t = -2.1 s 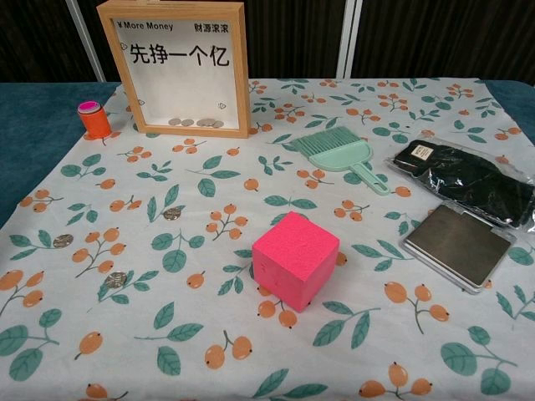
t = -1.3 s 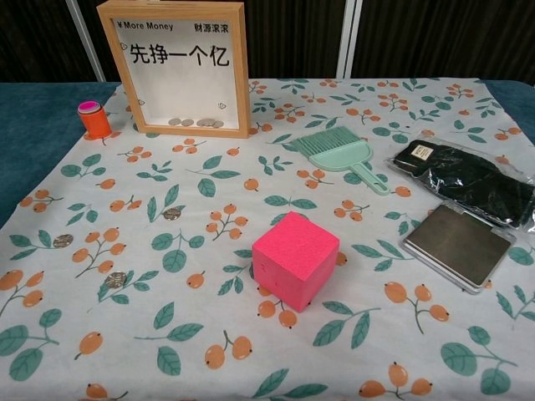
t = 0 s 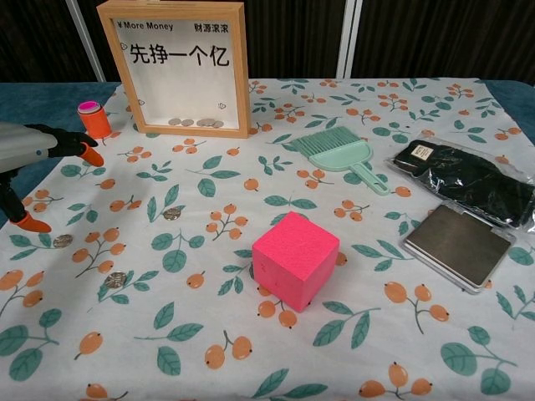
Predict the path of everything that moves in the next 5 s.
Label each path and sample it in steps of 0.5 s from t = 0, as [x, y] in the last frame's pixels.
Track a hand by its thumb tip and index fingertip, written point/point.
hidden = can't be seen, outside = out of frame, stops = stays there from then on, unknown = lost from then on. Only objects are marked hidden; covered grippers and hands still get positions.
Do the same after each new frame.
silver coin: [63, 241] [63, 241] [63, 241] [63, 241] [63, 241] [63, 241] [59, 240] [59, 229] [59, 221] [62, 92] hidden
five-fingered robot hand: [49, 229]/[102, 164] [52, 240]/[103, 176] [56, 242]/[105, 178] [56, 245]/[106, 181] [59, 245]/[108, 181] [60, 249]/[110, 187] [61, 249]/[90, 211] [62, 234]/[64, 226] [63, 224]/[63, 219] [68, 97]/[68, 91] outside

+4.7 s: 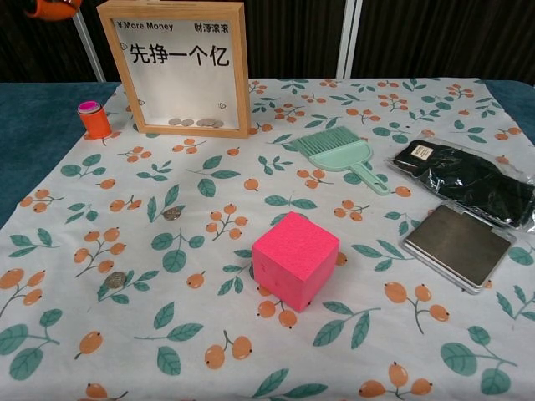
silver coin: [67, 2] hidden hidden [154, 1] hidden hidden [155, 1] hidden [189, 122] stops
five-fingered robot hand: [74, 8]/[74, 2] outside outside outside [171, 0]/[169, 0] [173, 0]/[170, 0] outside [181, 0]/[176, 0] [181, 0]/[182, 0] outside [142, 121]/[160, 89]

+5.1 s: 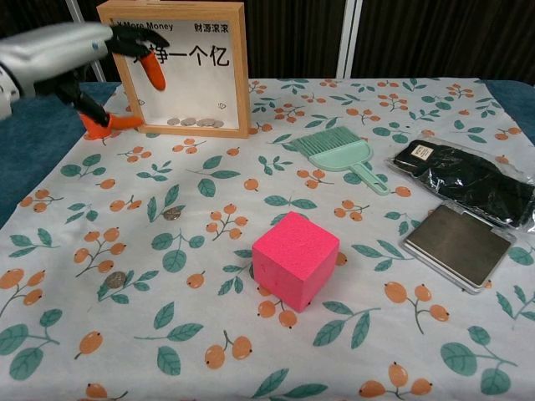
silver coin: [171, 214] [171, 214] [171, 214] [171, 214] [171, 214] [171, 214] [171, 213] [164, 215] [158, 200] [156, 155] hidden
five-fingered robot hand: [142, 121]/[160, 89] [168, 209]/[194, 171] [174, 230]/[194, 201] [167, 225]/[181, 203] [161, 225]/[175, 203] [164, 223]/[178, 208] [165, 223]/[177, 211] [163, 222]/[169, 213] [161, 205]/[162, 199] [160, 160]/[162, 155] outside

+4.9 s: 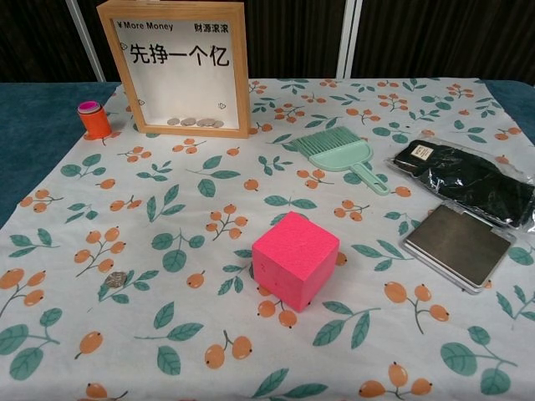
silver coin: hidden hidden hidden hidden [154, 0] hidden [185, 66] [195, 122] stops
five-fingered robot hand: outside outside outside outside [171, 1]/[169, 0] [175, 1]/[175, 0] [178, 0]/[181, 0] outside [87, 112]/[103, 86] [82, 213]/[107, 185] [79, 257]/[108, 229]

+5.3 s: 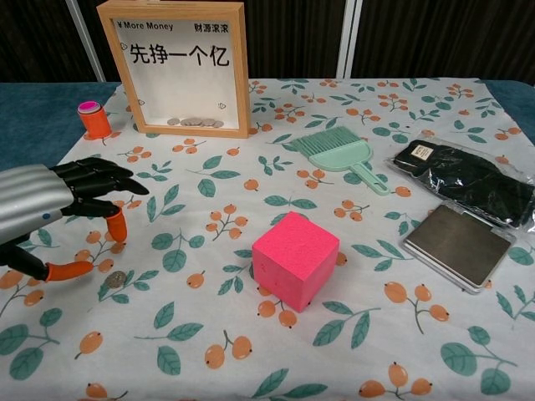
silver coin: [115, 280] [115, 280] [115, 280] [115, 279] [112, 279] [96, 279] [95, 205] [99, 21] hidden hidden hidden
five-fingered robot hand: [92, 267]/[120, 241] [98, 288]/[123, 265] [100, 290]/[125, 270] [105, 291]/[126, 274] [104, 291]/[121, 279] [99, 285]/[103, 279] [101, 211]/[105, 205] [106, 29]/[108, 23] outside outside outside

